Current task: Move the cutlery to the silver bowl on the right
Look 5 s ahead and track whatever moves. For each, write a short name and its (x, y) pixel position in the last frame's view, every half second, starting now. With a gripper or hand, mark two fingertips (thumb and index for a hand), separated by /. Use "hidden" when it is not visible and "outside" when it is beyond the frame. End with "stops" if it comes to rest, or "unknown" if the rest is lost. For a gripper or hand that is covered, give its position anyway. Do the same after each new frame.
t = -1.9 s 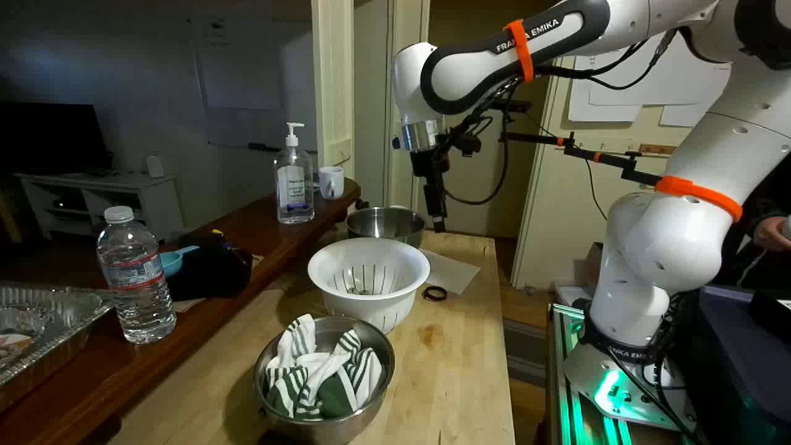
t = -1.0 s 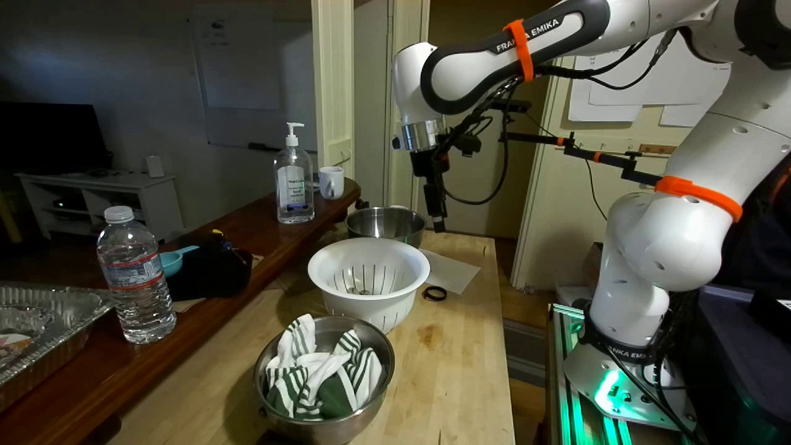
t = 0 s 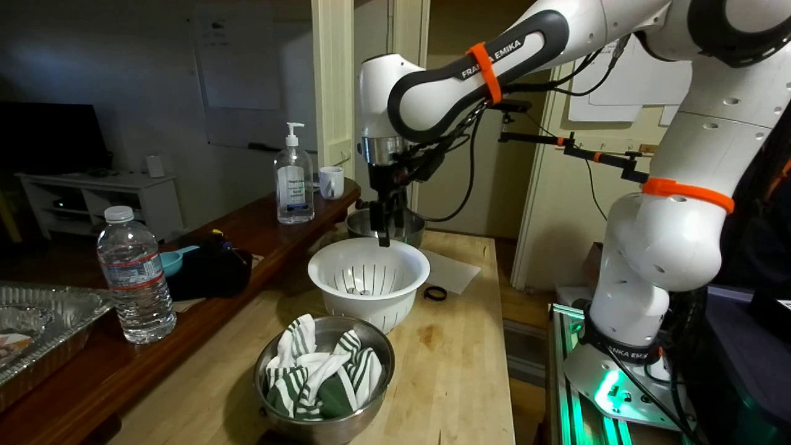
gripper: (399, 228)/(386, 246) (397, 248)/(376, 268) (395, 262)/(367, 278) (389, 296)/(354, 306) (386, 315)/(360, 320) (382, 316)/(364, 319) (379, 286)/(361, 287) (377, 264)/(359, 262) (382, 271)/(362, 270) (389, 287)/(354, 289) (384, 287)/(349, 289)

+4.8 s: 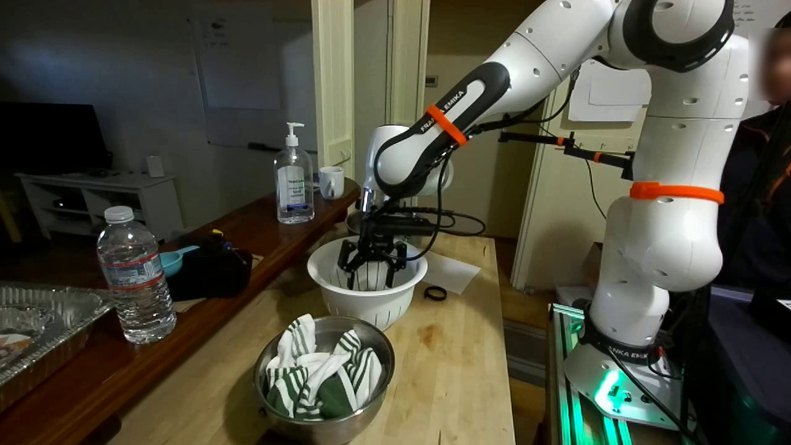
metal cutlery: hidden hidden hidden hidden hidden hidden (379, 283) (392, 269) (393, 240) (397, 201) (408, 185)
human hand: outside outside outside outside outside outside outside outside (677, 112)/(656, 119) (642, 107)/(620, 114) outside
gripper: (388, 286)/(352, 288) (376, 291)/(340, 293) (378, 305)/(341, 310) (385, 325)/(360, 329) (375, 328)/(371, 329) (373, 323)/(370, 323) (384, 294)/(380, 295) (400, 281)/(396, 281) (402, 253)/(398, 253) (402, 209)/(399, 209) (423, 186)/(420, 186)

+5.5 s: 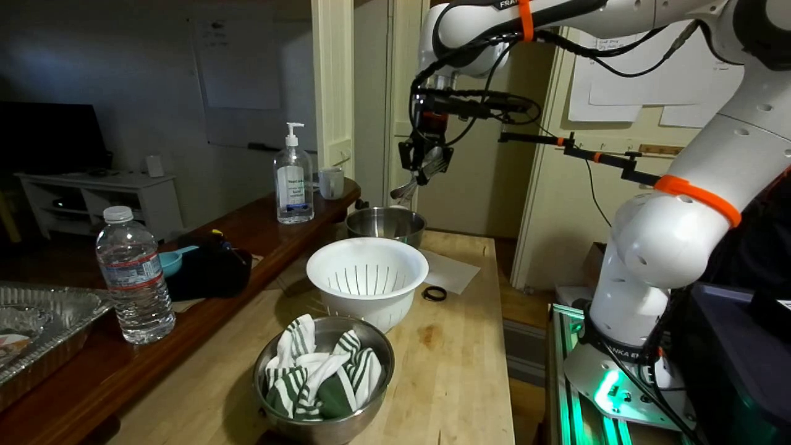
metal cutlery: (419, 176) (392, 170) (398, 180) (409, 185) (420, 205) (407, 202) (397, 204) (392, 213) (390, 224) (388, 233) (387, 237)
gripper: (424, 188)/(421, 188) (397, 179)/(393, 179) (404, 188)/(401, 188) (412, 193)/(409, 193) (426, 214)/(423, 214) (409, 205)/(406, 205) (404, 208)/(402, 208) (391, 224)/(389, 224) (394, 240)/(391, 240) (395, 245)/(393, 245) (398, 246)/(388, 247)

